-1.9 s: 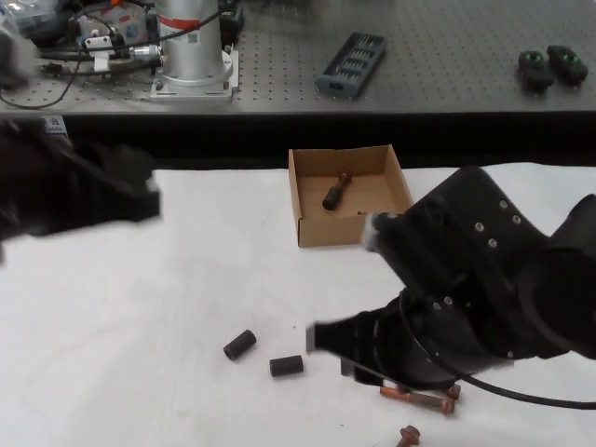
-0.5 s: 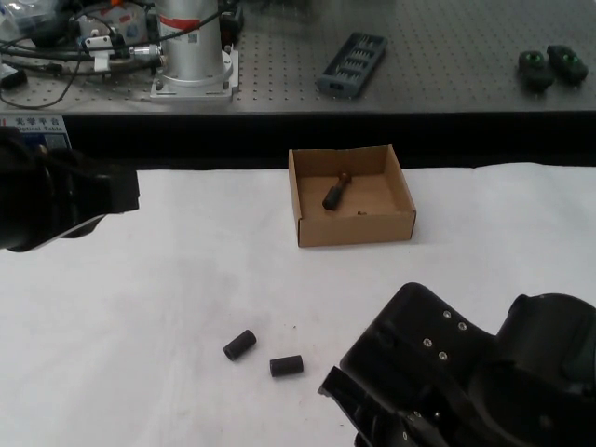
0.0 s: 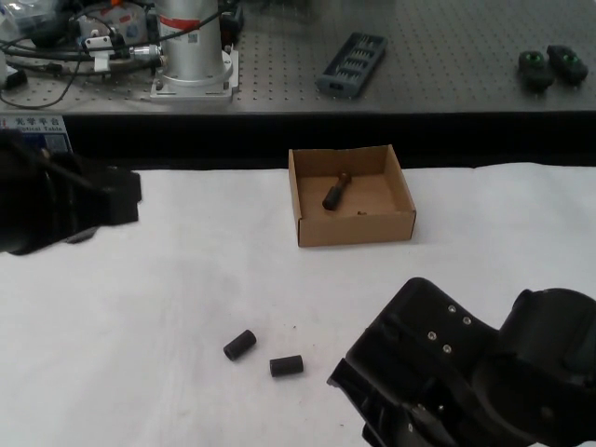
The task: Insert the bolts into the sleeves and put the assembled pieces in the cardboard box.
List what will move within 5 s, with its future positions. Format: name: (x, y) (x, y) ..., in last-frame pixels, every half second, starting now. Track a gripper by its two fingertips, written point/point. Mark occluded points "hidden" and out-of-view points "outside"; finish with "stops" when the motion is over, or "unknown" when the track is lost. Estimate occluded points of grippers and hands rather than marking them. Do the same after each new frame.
black sleeve: (123, 190) (186, 299) (227, 371) (234, 386) (240, 397) (238, 409) (233, 440) (236, 437) (237, 438) (238, 435) (245, 406)
robot's left gripper: (123, 184)/(140, 185) (212, 279)/(227, 288) (229, 373)/(242, 385) (236, 381)/(249, 394) (236, 381)/(249, 394) (241, 373)/(253, 386) (229, 428)/(241, 442) (235, 422)/(247, 433) (235, 422)/(247, 433) (235, 422)/(247, 433) (242, 394)/(254, 405)
robot's right gripper: (382, 435)/outside (390, 435)/outside (392, 444)/outside (397, 443)/outside (406, 436)/(416, 444) (411, 439)/(422, 442) (396, 413)/(406, 412) (400, 402)/(411, 400) (386, 420)/(404, 418) (394, 433)/(409, 431) (420, 434)/(426, 432)

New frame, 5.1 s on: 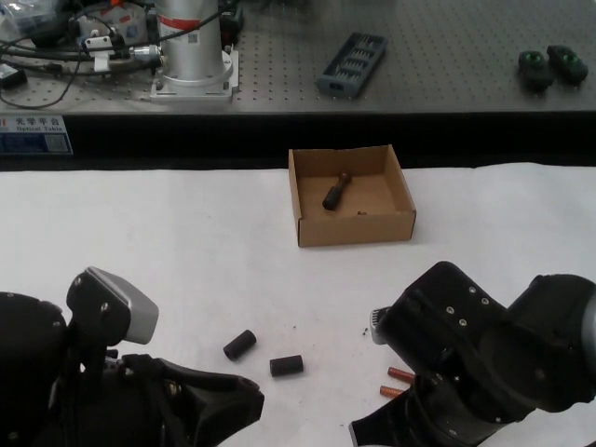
copper bolt: hidden (406, 368) (407, 333) (408, 298) (406, 289) (401, 296) (397, 304) (396, 308) stops
black sleeve: (247, 397) (288, 432) (331, 413) (375, 395) (393, 386) (394, 385) (396, 383) (400, 381) (403, 379) stops
robot's left gripper: (244, 384)/(256, 395) (273, 420)/(285, 433) (338, 389)/(349, 400) (348, 361)/(359, 366) (404, 381)/(415, 389) (392, 393)/(404, 405) (391, 370)/(403, 381) (398, 377)/(410, 388) (402, 370)/(414, 380) (397, 365)/(409, 374) (404, 369)/(415, 379)
robot's right gripper: (420, 434)/(426, 432) (405, 377)/(411, 376) (411, 274)/(415, 274) (410, 270)/(412, 270) (409, 296)/(411, 296) (408, 290)/(410, 291) (397, 299)/(398, 299) (395, 300)/(396, 300) stops

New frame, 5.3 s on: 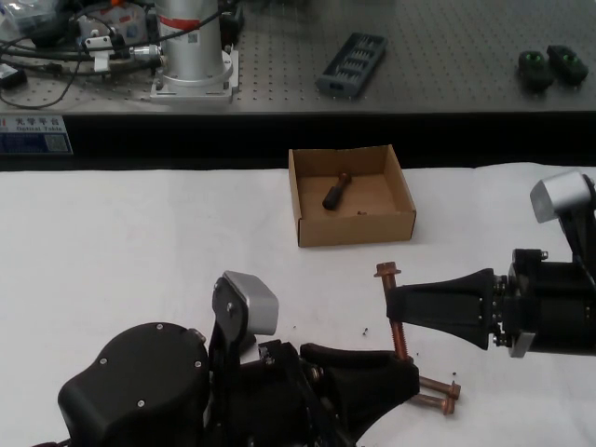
copper bolt: (394, 312) (399, 316) (394, 314) (337, 297) (313, 237) (316, 198) (319, 190) (323, 183) (340, 214) stops
black sleeve: (403, 375) (401, 351) (397, 343) (339, 286) (314, 234) (314, 199) (317, 195) (321, 191) (324, 216) stops
robot's left gripper: (402, 366)/(414, 377) (399, 348)/(411, 353) (395, 332)/(407, 335) (334, 280)/(346, 282) (314, 226)/(325, 232) (318, 185)/(328, 191) (332, 150)/(341, 156) (328, 156)/(337, 162) (330, 161)/(349, 172) (274, 188)/(291, 202) (227, 266)/(244, 279)
robot's right gripper: (394, 303)/(395, 303) (398, 311)/(399, 311) (398, 311)/(400, 310) (422, 308)/(426, 311) (396, 429)/(398, 428) outside outside outside outside (380, 416)/(384, 415) (361, 350)/(365, 351)

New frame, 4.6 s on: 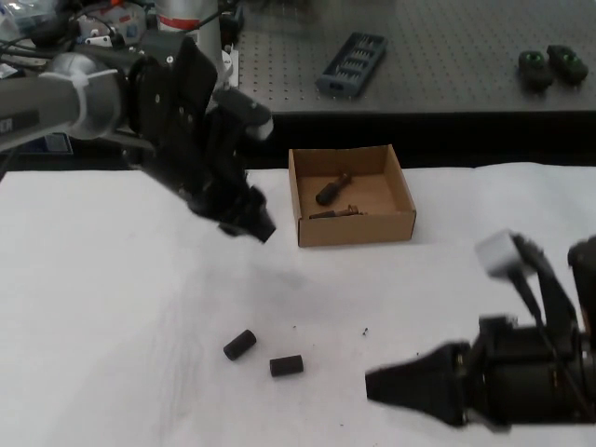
black sleeve: (239, 345) (240, 346) (250, 355) (264, 366) (267, 368) (267, 368) (267, 375) (269, 381) (279, 383) (286, 383) (290, 377)
black sleeve: (286, 366) (286, 366) (287, 368) (289, 372) (290, 376) (291, 377) (293, 382) (296, 387) (301, 394) (305, 401) (305, 401)
copper bolt with black sleeve: (332, 190) (342, 192) (351, 195) stops
robot's left gripper: (265, 203)/(281, 216) (223, 280)/(240, 292) (249, 319)/(266, 333) (254, 334)/(271, 348) (273, 333)/(291, 344) (284, 341)/(302, 353) (268, 343)/(285, 357) (263, 362)/(280, 376) (283, 369)/(300, 384) (287, 368)/(305, 382) (287, 368)/(298, 376)
robot's right gripper: (373, 380)/(377, 380) (360, 352)/(364, 352) stops

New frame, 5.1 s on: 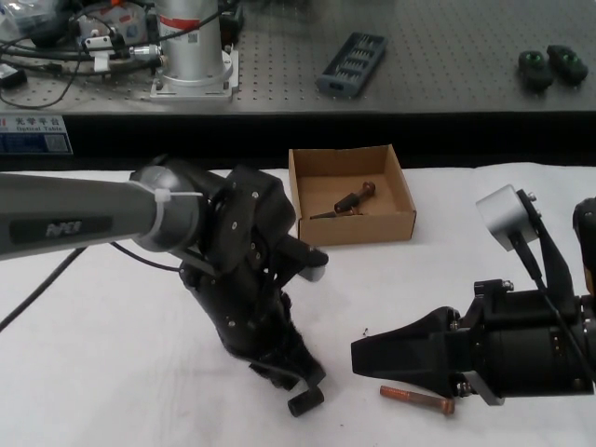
copper bolt: (419, 399) (419, 399) (419, 398) (419, 396) (419, 395) (423, 393) (430, 394) (435, 399) (440, 405) (441, 398) (436, 372)
copper bolt: hidden hidden (426, 381) (426, 380) (426, 378) (426, 373) (425, 367) (425, 362) (424, 357) stops
black sleeve: (291, 376) (282, 251) (272, 148) (258, 135) (243, 122) (256, 184) (272, 260) (265, 278) (258, 297) (259, 333) (272, 395)
robot's left gripper: (289, 365)/(300, 374) (295, 233)/(308, 237) (266, 133)/(281, 134) (237, 104)/(254, 104) (230, 102)/(247, 103) (248, 206)/(264, 210) (262, 284)/(277, 292) (249, 307)/(264, 315) (250, 306)/(264, 314) (251, 317)/(265, 325) (278, 390)/(291, 401)
robot's right gripper: (358, 355)/(362, 356) (419, 312)/(424, 315) (416, 334)/(429, 355) (406, 378)/(417, 402) (412, 401)/(423, 423) (428, 386)/(438, 408) (432, 386)/(442, 407) (430, 388)/(434, 396) (435, 393)/(439, 399) (447, 396)/(453, 401) (436, 372)/(443, 373)

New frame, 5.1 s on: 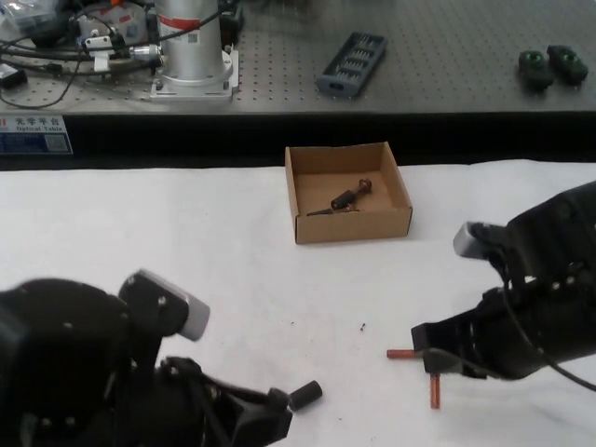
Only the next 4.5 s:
copper bolt: (435, 367) (438, 303) (413, 289) (402, 311) (398, 327) (397, 334) (381, 343) (377, 344) (388, 332) (393, 328)
black sleeve: (275, 407) (310, 403) (356, 393) (373, 396) (379, 397) (390, 398) (390, 399) (389, 401) (387, 399) (380, 397)
robot's left gripper: (275, 398)/(288, 409) (302, 405)/(314, 413) (356, 389)/(369, 397) (373, 394)/(384, 404) (379, 389)/(390, 398) (388, 405)/(398, 416) (395, 393)/(405, 403) (389, 400)/(400, 409) (389, 399)/(400, 407) (382, 397)/(393, 403)
robot's right gripper: (434, 366)/(440, 366) (443, 295)/(449, 294) (418, 280)/(424, 279) (401, 302)/(405, 301) (396, 310)/(400, 310) (396, 330)/(400, 329) (380, 331)/(383, 330) (379, 336)/(382, 336) (390, 324)/(393, 323) (396, 320)/(398, 319)

